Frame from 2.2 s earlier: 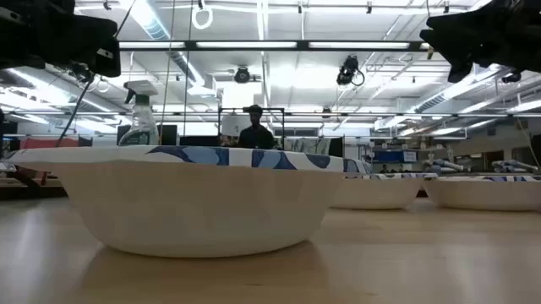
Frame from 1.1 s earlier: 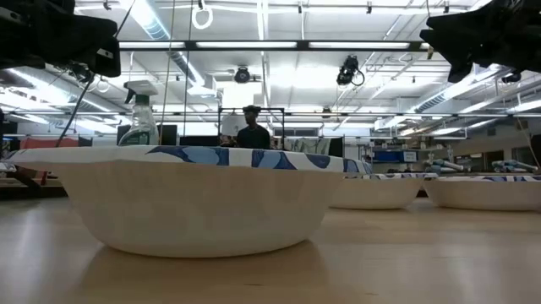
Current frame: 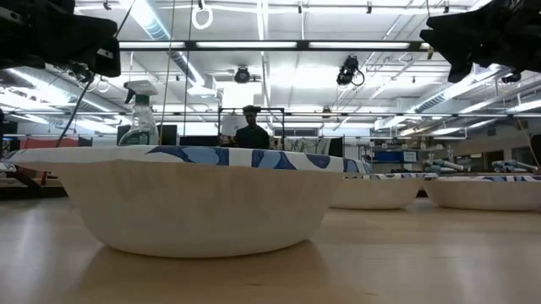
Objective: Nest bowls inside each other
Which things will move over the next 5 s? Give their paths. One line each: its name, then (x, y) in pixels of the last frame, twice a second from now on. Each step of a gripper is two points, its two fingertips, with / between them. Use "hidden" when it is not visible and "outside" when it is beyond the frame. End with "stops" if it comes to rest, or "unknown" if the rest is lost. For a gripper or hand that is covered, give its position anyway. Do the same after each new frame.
robot's left gripper: (112, 27)/(112, 27) (113, 5)/(113, 5) outside (154, 15)/(154, 15) (196, 46)/(196, 43) (201, 64)/(200, 58) (187, 53)/(183, 46) (184, 38)/(179, 28) (177, 79)/(172, 74) (167, 79)/(160, 74) (211, 60)/(206, 55)
robot's right gripper: (426, 24)/(419, 35) (433, 3)/(430, 13) outside/(437, 6) (417, 12)/(415, 24) (382, 42)/(384, 50) (373, 77)/(374, 83) (364, 71)/(361, 79) (342, 64)/(343, 73) (355, 79)/(354, 86) (375, 98)/(373, 102) (425, 112)/(423, 114)

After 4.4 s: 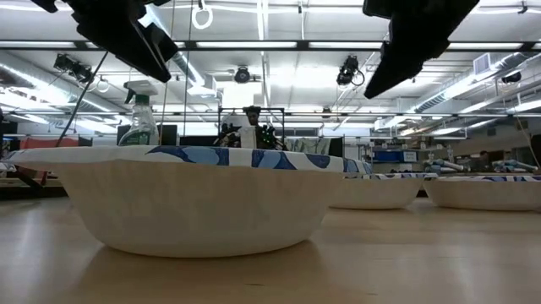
blue-patterned paper bowl: (373, 191) (373, 191) (374, 191) (378, 190) stops
blue-patterned paper bowl: (492, 193) (492, 193) (498, 193) (514, 194) (529, 196) (533, 196) (533, 196) (538, 193) stops
robot's left gripper: (167, 80)/(160, 75) (206, 59)/(202, 53) (232, 65)/(229, 62) (224, 73)/(221, 70) (227, 70)/(223, 68) (232, 62)/(228, 60) stops
robot's right gripper: (370, 93)/(367, 98) (412, 103)/(409, 106) (485, 166)/(483, 163) (529, 191)/(524, 190) outside (502, 144)/(505, 143) (468, 175)/(471, 174) (539, 188)/(537, 186) (469, 181)/(472, 186) (450, 173)/(455, 189) (439, 163)/(445, 181)

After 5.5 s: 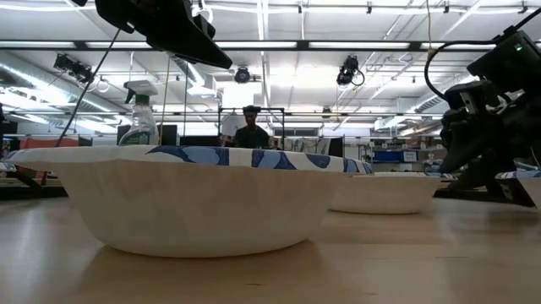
blue-patterned paper bowl: (380, 193) (378, 193) (374, 193) (371, 193) (370, 193) (371, 191) (372, 187) (404, 179) (468, 149) (525, 122) (532, 133)
robot's right gripper: (437, 174)/(445, 191) (431, 176)/(436, 186) (428, 182)/(429, 187) (424, 178)/(425, 180) (412, 166)/(422, 190) (403, 178)/(409, 192) (402, 173)/(402, 176) (409, 139)/(409, 143) (423, 87)/(423, 90) outside outside

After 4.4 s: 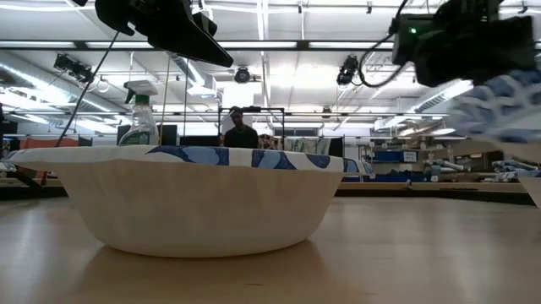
blue-patterned paper bowl: (524, 120) (531, 131) (538, 142) (538, 182) stops
robot's left gripper: (231, 64)/(227, 62) (235, 58)/(231, 56) (235, 58)/(231, 56) (237, 55)/(233, 53) (233, 61)/(229, 59) (219, 52)/(213, 49) (200, 58)/(192, 55) (204, 60)/(197, 58) (214, 59)/(208, 57) stops
robot's right gripper: (529, 67)/(529, 72) outside outside outside (390, 130)/(392, 140) (322, 163)/(329, 176) (311, 172)/(322, 190) (309, 170)/(320, 187) (298, 170)/(307, 186) (300, 172)/(308, 187) (301, 176)/(306, 183)

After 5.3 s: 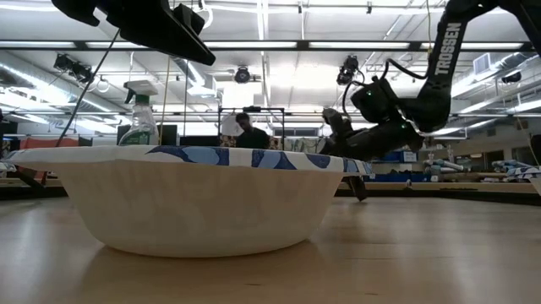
blue-patterned paper bowl: hidden hidden hidden hidden hidden hidden (420, 77) (485, 41) (534, 96) (537, 128) (537, 162)
robot's left gripper: (212, 61)/(206, 59) (212, 56)/(206, 53) (215, 52)/(209, 51) (215, 52)/(209, 51) (214, 53)/(208, 52) (215, 53)/(209, 52) (215, 52)/(210, 52) (216, 52)/(210, 51) (224, 37)/(219, 35) (206, 35)/(198, 32) (204, 32)/(195, 30)
robot's right gripper: (302, 172)/(304, 178) (309, 140)/(310, 147) (325, 156)/(325, 160) (323, 155)/(323, 156) (340, 113)/(339, 115) (372, 80)/(372, 81) (442, 7)/(441, 9) outside outside outside outside

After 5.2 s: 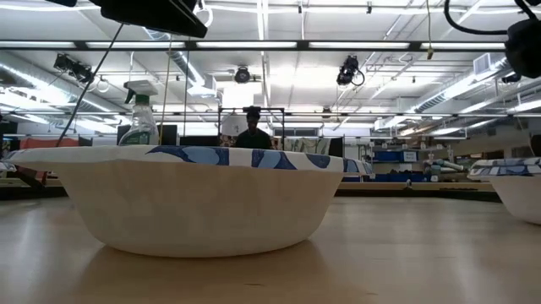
robot's left gripper: (204, 32)/(195, 30) (200, 32)/(191, 30) (208, 39)/(201, 37) (205, 43)/(198, 41) (198, 69)/(191, 67) (143, 143)/(141, 146) (155, 183)/(152, 187) (234, 182)/(233, 186) (209, 171)/(206, 174) (169, 148)/(165, 150) (171, 166)/(168, 169)
robot's right gripper: outside outside (489, 24)/(489, 63) (432, 102)/(433, 133) (315, 106)/(315, 122) (274, 136)/(277, 149) (285, 148)/(286, 156) (300, 170)/(303, 177) (288, 155)/(295, 172) (260, 167)/(270, 189) (255, 159)/(264, 180)

